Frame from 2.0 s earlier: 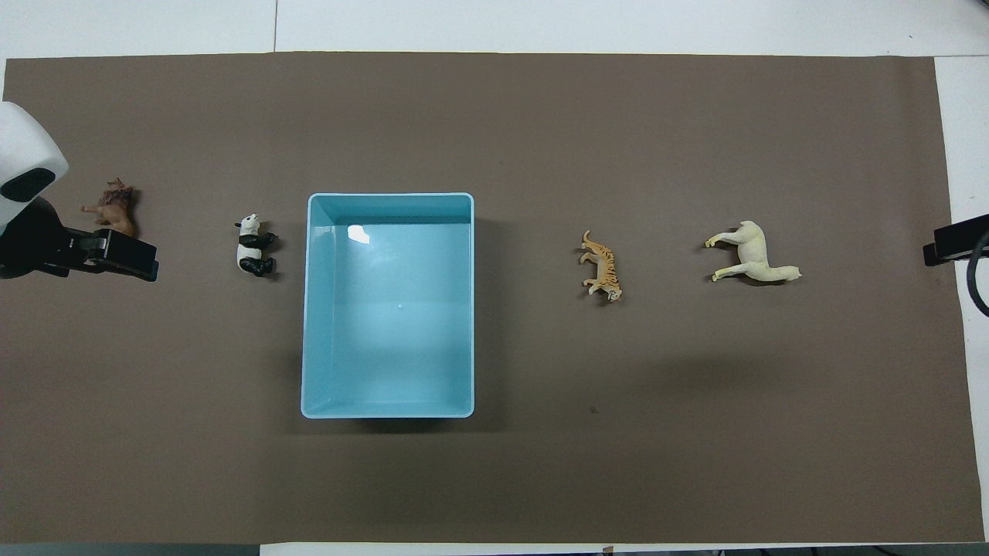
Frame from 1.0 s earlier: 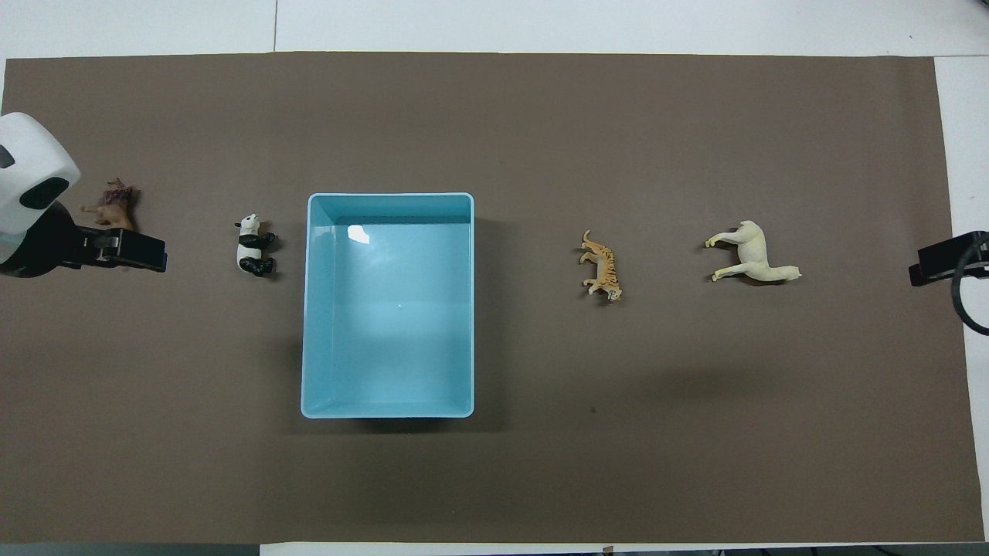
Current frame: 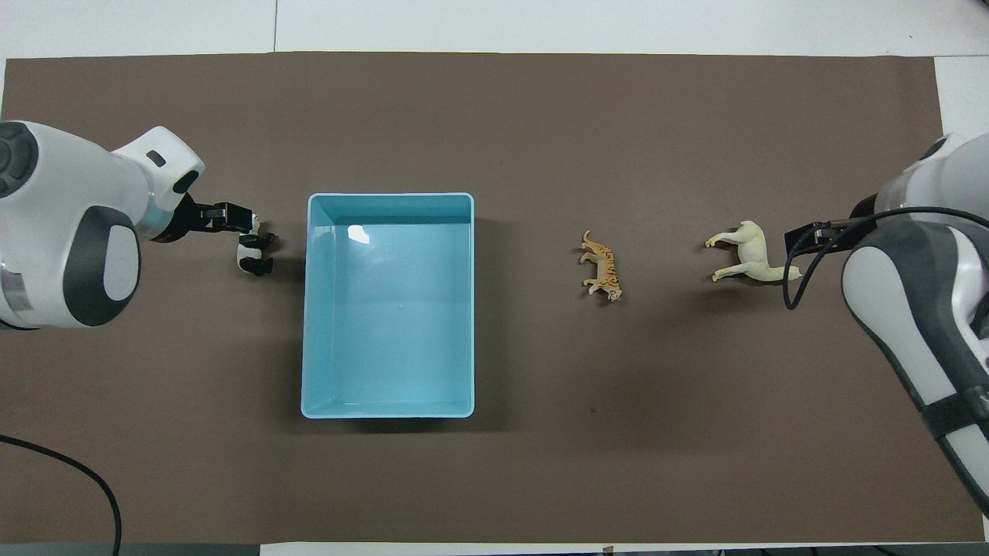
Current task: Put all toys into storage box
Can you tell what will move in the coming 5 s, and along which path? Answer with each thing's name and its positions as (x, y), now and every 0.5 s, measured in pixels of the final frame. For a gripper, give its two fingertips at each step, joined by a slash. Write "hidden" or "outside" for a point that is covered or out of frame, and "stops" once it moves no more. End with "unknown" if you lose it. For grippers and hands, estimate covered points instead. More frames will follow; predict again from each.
black and white toy panda: (253, 247) (255, 247) (253, 236) (291, 231) (397, 274) (424, 310) hidden hidden hidden (428, 320) (428, 320)
cream toy llama: (751, 255) (751, 255) (750, 254) (750, 248) (713, 241) (580, 252) hidden hidden hidden (399, 275) (399, 275)
robot's left gripper: (265, 246)/(210, 248) (275, 253)/(222, 255) (262, 246)/(240, 247) (274, 222)/(249, 228) (396, 270)/(358, 281) (276, 230)/(210, 239) (109, 198)/(43, 204) (114, 196)/(55, 202) (128, 211)/(71, 216) (134, 222)/(83, 226) (118, 215)/(98, 217)
robot's right gripper: (817, 243)/(760, 246) (775, 246)/(722, 253) (767, 245)/(718, 252) (751, 246)/(728, 250) (777, 209)/(751, 213) (644, 208)/(612, 207) (447, 256)/(417, 254) (405, 272)/(374, 270) (477, 248)/(413, 234) (611, 203)/(550, 195) (639, 248)/(585, 244)

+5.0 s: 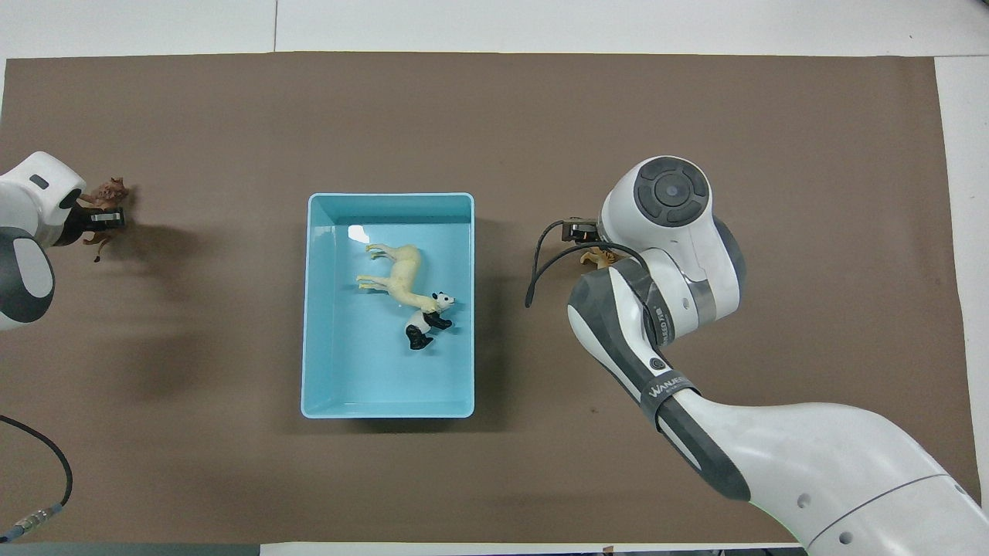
brown toy lion: (105, 215) (192, 206) (355, 276) (343, 334) (354, 340) hidden hidden (349, 344) stops
orange toy tiger: (601, 267) (601, 267) (603, 267) (586, 252) (484, 241) hidden hidden (376, 303) stops
robot's left gripper: (118, 214)/(98, 216) (194, 203)/(171, 209) (370, 271)/(348, 278) (384, 265)/(322, 288) (202, 258)/(125, 270) (162, 285)/(81, 286) (158, 275)/(78, 274) (159, 272)/(79, 272) (151, 273)/(70, 273) (144, 256)/(61, 256) (149, 255)/(66, 255)
robot's right gripper: (639, 248)/(585, 245) (625, 259)/(572, 258) (617, 268)/(584, 267) (608, 251)/(588, 250) (488, 234)/(463, 232) (385, 289)/(362, 288) (415, 268)/(354, 261) (613, 146)/(538, 131) (840, 135)/(764, 126) outside/(923, 201) outside/(935, 238)

